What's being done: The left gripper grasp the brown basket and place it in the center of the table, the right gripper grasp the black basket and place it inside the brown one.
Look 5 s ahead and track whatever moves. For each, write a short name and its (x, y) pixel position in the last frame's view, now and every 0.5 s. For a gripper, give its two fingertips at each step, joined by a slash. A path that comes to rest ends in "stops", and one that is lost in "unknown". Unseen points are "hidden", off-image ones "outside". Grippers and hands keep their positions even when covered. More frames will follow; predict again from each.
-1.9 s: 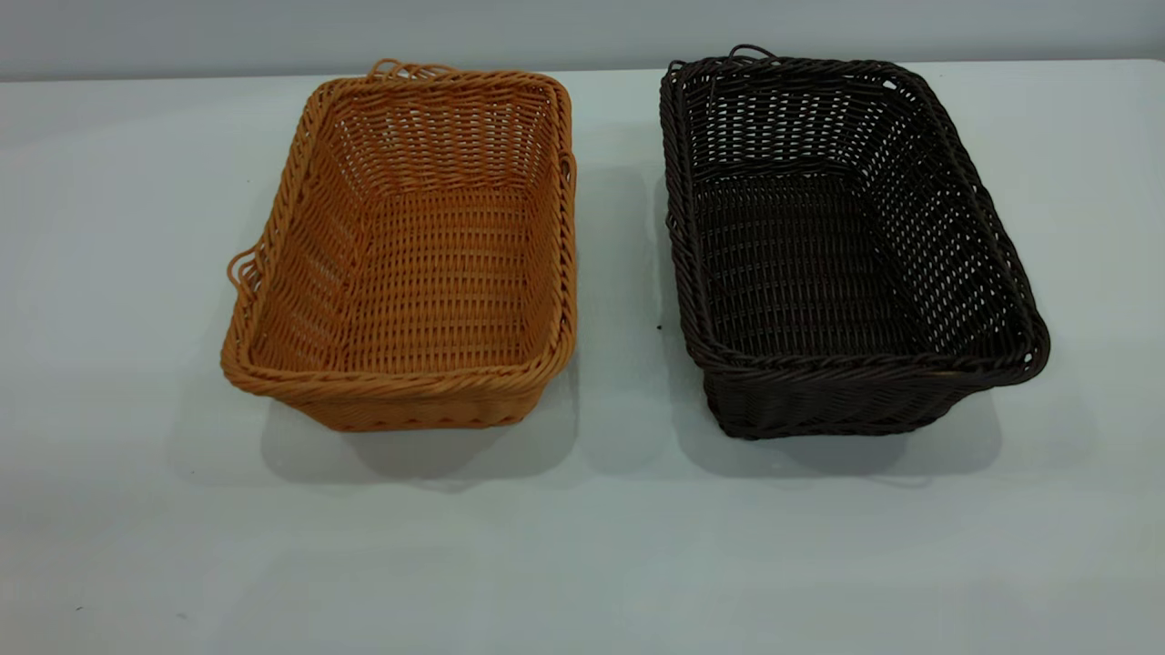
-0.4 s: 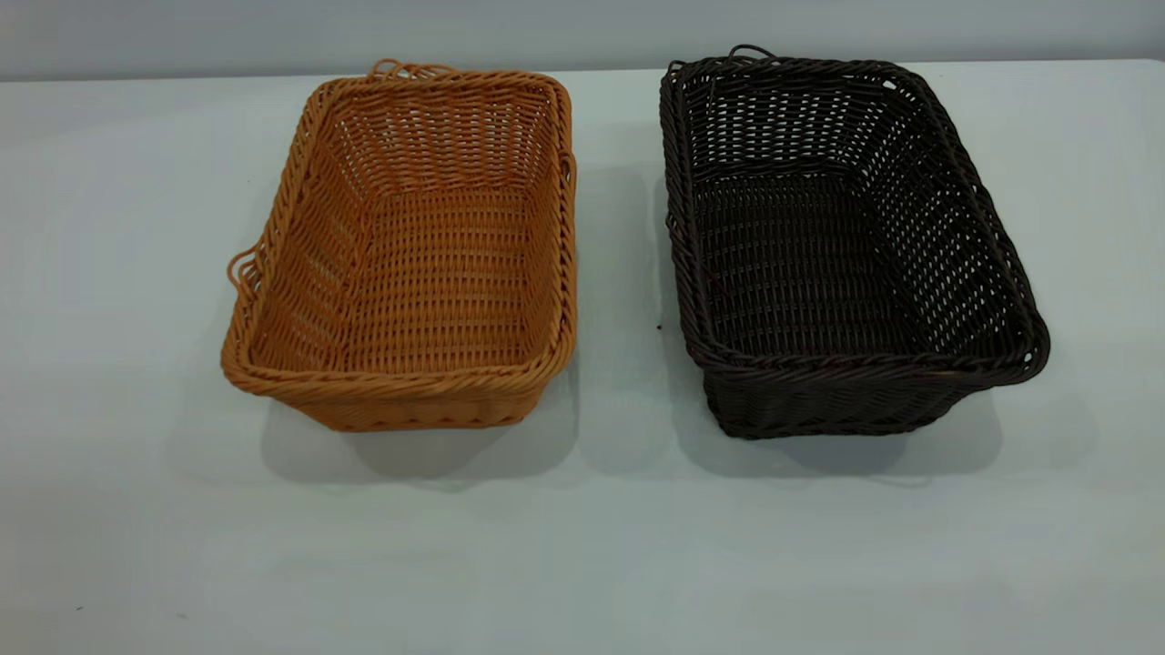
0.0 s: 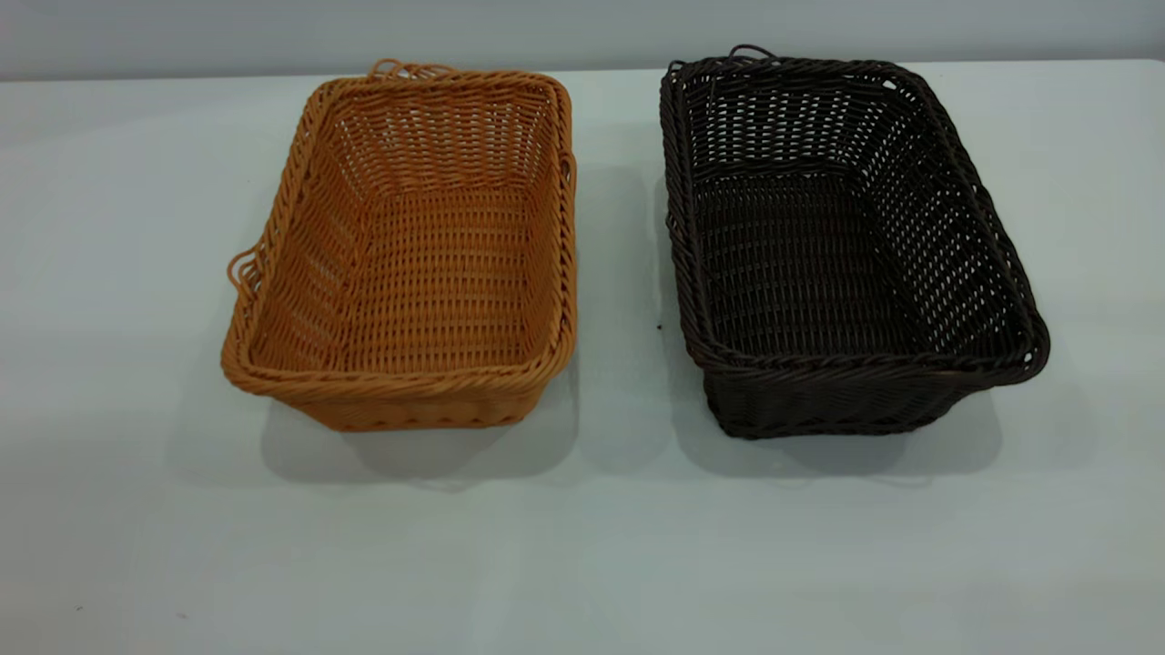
brown wicker basket: (411, 251) (411, 251) (411, 251) (411, 251) (411, 251) (411, 251) (411, 251) (408, 253) (405, 254) (386, 271) (435, 290)
black wicker basket: (839, 247) (839, 247) (839, 247) (839, 247) (839, 247) (839, 247) (839, 247) (827, 247) (816, 247) (862, 92) (871, 9)
robot's left gripper: outside outside outside outside outside (82, 105)/(168, 101) (243, 240)/(315, 236) (275, 262)/(326, 260) (297, 260)/(307, 259) (298, 226)/(305, 230) (432, 194)/(433, 203)
robot's right gripper: outside outside (860, 304)/(960, 343) (757, 313)/(812, 405) (821, 377)/(861, 460) (839, 393)/(878, 475) (838, 393)/(878, 475) (870, 411)/(892, 453) (881, 409)/(886, 421) (983, 204)/(989, 217) (962, 21)/(969, 36)

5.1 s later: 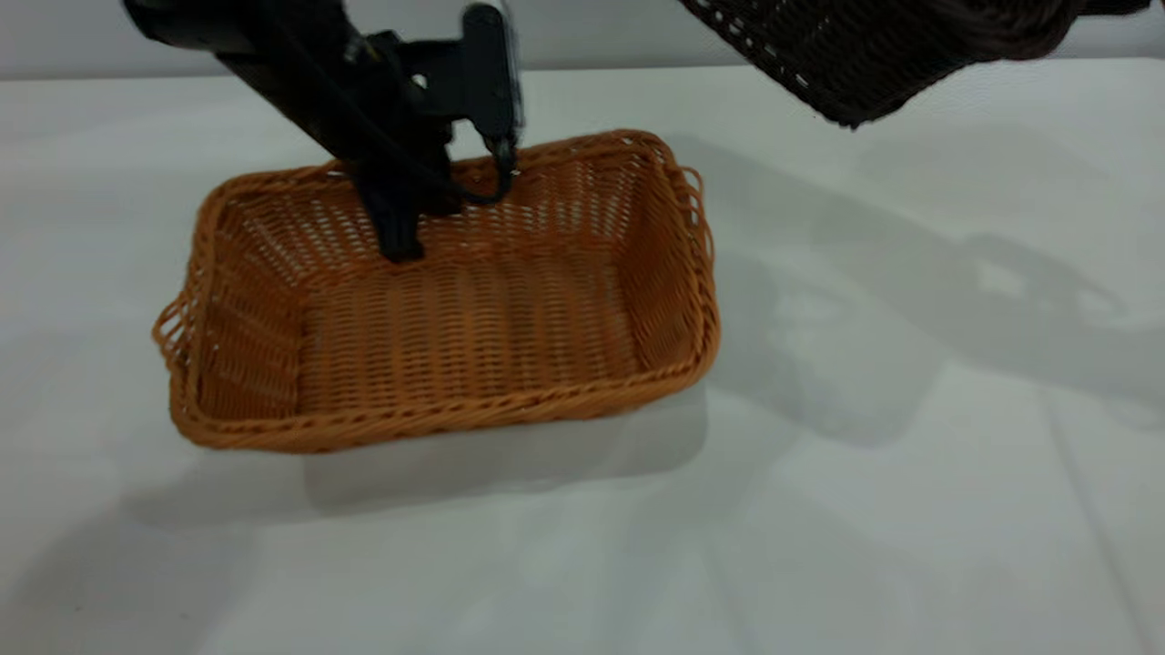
brown wicker basket: (446, 293) (474, 276) (501, 259) (508, 255) (508, 255) (508, 255) (518, 264) stops
black wicker basket: (870, 0) (873, 0) (901, 0) (923, 0) (677, 65) (476, 132) (516, 199) (521, 213) stops
robot's left gripper: (451, 196)/(452, 205) (498, 174)/(498, 185) (530, 108)/(536, 162) outside outside outside stops
robot's right gripper: (963, 2)/(970, 17) outside/(973, 8) outside outside (868, 39)/(879, 49) (697, 146)/(708, 151) (713, 203)/(730, 207) (722, 176)/(800, 187) outside outside outside

